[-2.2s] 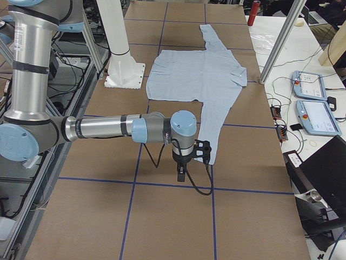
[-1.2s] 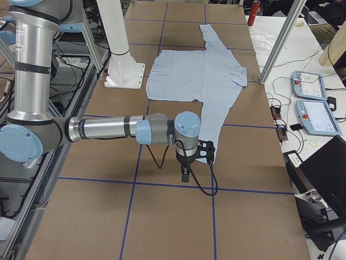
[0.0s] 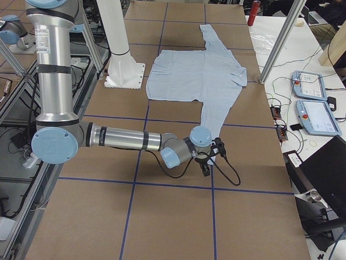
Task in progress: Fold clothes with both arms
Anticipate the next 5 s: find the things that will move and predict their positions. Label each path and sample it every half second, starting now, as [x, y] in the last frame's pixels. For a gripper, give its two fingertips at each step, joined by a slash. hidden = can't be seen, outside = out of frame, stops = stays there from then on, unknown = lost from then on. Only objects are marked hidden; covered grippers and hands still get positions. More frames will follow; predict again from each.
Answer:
robot's right gripper: [199, 157]/[204, 172] [199, 148]/[203, 163] [199, 145]/[201, 160] [196, 151]/[198, 164] [197, 154]/[198, 162] [198, 156]/[199, 157] [203, 144]/[203, 145] [208, 112]/[208, 112] [207, 72]/[207, 72] [212, 59]/[212, 59] [213, 59]/[213, 59]

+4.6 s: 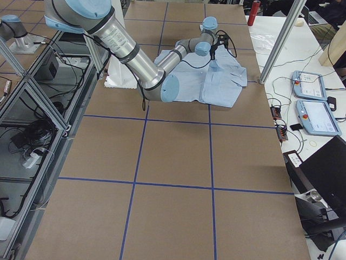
robot's left gripper: outside/[203, 1] outside/[203, 1] outside/[203, 1] outside/[203, 2] outside/[203, 2] outside/[204, 1] outside/[205, 2] [205, 9]/[206, 13] [201, 18]/[203, 22] [202, 20]/[203, 24] [201, 22]/[202, 27]
robot's right gripper: [213, 59]/[213, 60] [213, 58]/[213, 59] [210, 57]/[210, 57] [208, 55]/[208, 56] [207, 54]/[207, 55] [203, 44]/[204, 49] [201, 40]/[202, 49] [202, 50]/[202, 58] [204, 64]/[205, 73] [203, 71]/[205, 81] [203, 72]/[205, 82]

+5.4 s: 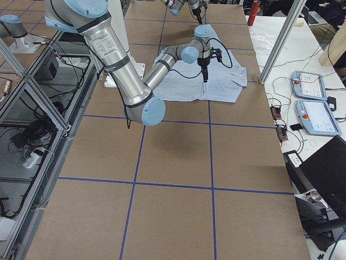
robot's left gripper: [201, 23]/[202, 27] [201, 25]/[202, 27] [201, 25]/[202, 27] [203, 26]/[203, 27] [204, 26]/[204, 26] [210, 22]/[210, 22] [214, 30]/[214, 30] [219, 46]/[219, 46] [217, 54]/[217, 54] [210, 65]/[211, 65] [196, 77]/[200, 77]
robot's right gripper: [203, 72]/[205, 82] [203, 72]/[205, 82] [203, 71]/[205, 81] [203, 72]/[205, 82] [203, 72]/[205, 82] [202, 78]/[204, 88] [205, 91]/[207, 101] [206, 101]/[209, 111] stops

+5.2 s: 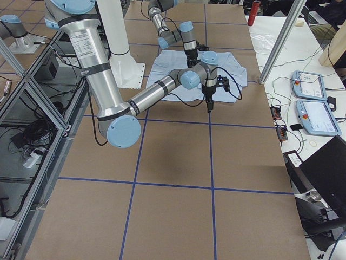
robot's left gripper: [194, 75]/[200, 77] [191, 61]/[196, 63] [188, 45]/[190, 48] [184, 37]/[185, 40] stops
robot's right gripper: [207, 101]/[209, 112] [199, 92]/[200, 104] [178, 80]/[178, 90] [160, 83]/[159, 93] [156, 88]/[154, 98] [156, 92]/[154, 101] [157, 96]/[155, 103] [156, 96]/[154, 103] [154, 97]/[153, 102] stops

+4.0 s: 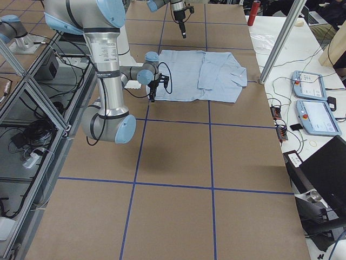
robot's left gripper: [184, 36]/[185, 39] [184, 36]/[185, 38] [184, 36]/[185, 38] [184, 36]/[185, 38] [184, 36]/[185, 39] [181, 37]/[182, 40] [171, 43]/[173, 48] [166, 47]/[168, 52] [166, 49]/[167, 53] stops
robot's right gripper: [154, 97]/[153, 102] [154, 97]/[153, 101] [154, 98]/[153, 101] [153, 99]/[152, 100] [153, 95]/[153, 95] [156, 91]/[156, 91] [159, 90]/[159, 90] stops

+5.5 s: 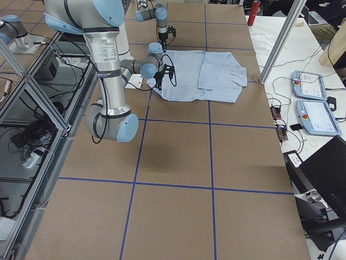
light blue long-sleeved shirt: [197, 76] [199, 76] [200, 76] [202, 76] [204, 75] [207, 75] [212, 75] [215, 75] [217, 75] [219, 76] [220, 76]
robot's left gripper: [165, 51]/[165, 53] [165, 52]/[165, 52] [166, 50]/[166, 50] [172, 47]/[172, 47] [174, 46]/[174, 46] [178, 44]/[178, 44] [191, 34]/[191, 34] [206, 34]/[206, 34] [217, 35]/[217, 35] [225, 42]/[225, 42] [227, 44]/[227, 44]
robot's right gripper: [160, 90]/[160, 90] [161, 89]/[161, 89] [165, 88]/[165, 88] [168, 88]/[168, 88] [171, 88]/[171, 88] [176, 86]/[176, 86] [188, 80]/[188, 80] [207, 74]/[207, 74] [222, 77]/[222, 77] [229, 84]/[229, 84] [231, 89]/[231, 89]

